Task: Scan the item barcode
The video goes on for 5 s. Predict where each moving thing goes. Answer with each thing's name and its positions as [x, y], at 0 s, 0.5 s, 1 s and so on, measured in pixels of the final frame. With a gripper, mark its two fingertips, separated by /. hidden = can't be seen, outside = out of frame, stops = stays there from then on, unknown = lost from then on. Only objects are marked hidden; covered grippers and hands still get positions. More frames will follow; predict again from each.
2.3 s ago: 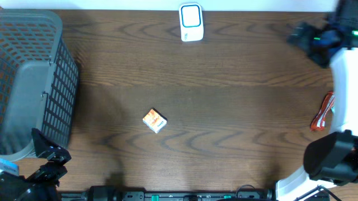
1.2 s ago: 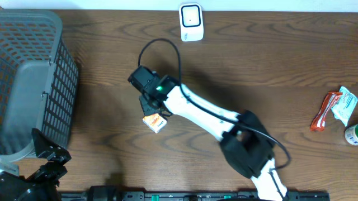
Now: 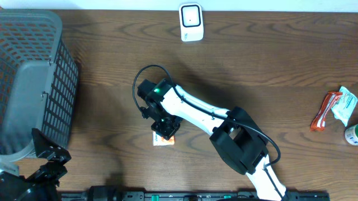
small orange and white tissue pack: [163, 138] [163, 138] [163, 137] [168, 134] [167, 135] hidden [166, 132] [166, 132] [165, 132] [164, 132] [168, 132]
robot's right gripper: [169, 136]/[169, 136] [161, 136]/[161, 136] [155, 145]/[155, 145] [152, 130]/[152, 130] [178, 141]/[178, 141] [168, 147]/[168, 147] [161, 140]/[161, 140] [155, 124]/[156, 123] [160, 127]/[160, 127] [161, 123]/[161, 123] [168, 132]/[169, 132]

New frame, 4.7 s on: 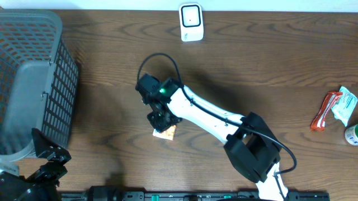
small orange and white tissue pack: [164, 132] [171, 132] [170, 132] [170, 132] [171, 133] [173, 129] [180, 116] [183, 108] [185, 105] [185, 100] [186, 94]
robot's right gripper: [163, 126]/[164, 126] [164, 133]/[174, 128] [153, 119]/[182, 117] [162, 127]/[187, 132] [166, 129]/[184, 133] [165, 126]/[180, 131] [173, 107]/[184, 116] [176, 101]/[185, 113] [181, 97]/[189, 109] [182, 92]/[186, 103] [184, 87]/[186, 97]

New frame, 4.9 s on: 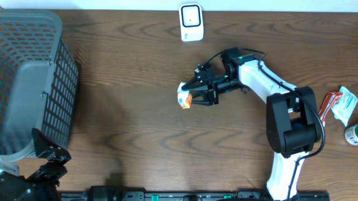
small orange and white tissue pack: [185, 95] [189, 87] [199, 61] [203, 21] [200, 10] [197, 9] hidden hidden [318, 70] [319, 101] [313, 104]
robot's right gripper: [183, 89]/[185, 99] [186, 87]/[191, 91] [199, 63]/[206, 65] [198, 19]/[209, 18] [194, 6]/[206, 5] [191, 10]/[202, 9] [187, 21]/[196, 19] [253, 37]/[266, 36] [323, 62]/[335, 65] [312, 94]/[334, 107] [315, 56]/[341, 74]

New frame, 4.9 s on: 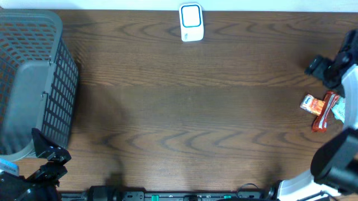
robot's right gripper: [314, 66]/[339, 84] [310, 47]/[344, 63] [322, 66]/outside [326, 98]/outside [308, 109]/[351, 110] [286, 106]/[324, 103] [272, 107]/[304, 105] [264, 109]/[293, 110] [261, 112]/[289, 114] stops

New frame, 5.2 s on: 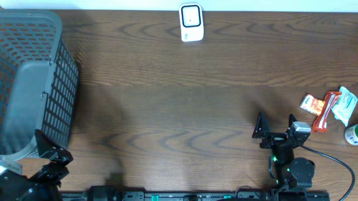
robot's left gripper: [1, 158]/[39, 131] [36, 122]/[72, 106] [63, 113]/[96, 105] [80, 114]/[111, 109] [84, 118]/[113, 112] [85, 117]/[115, 113] stops

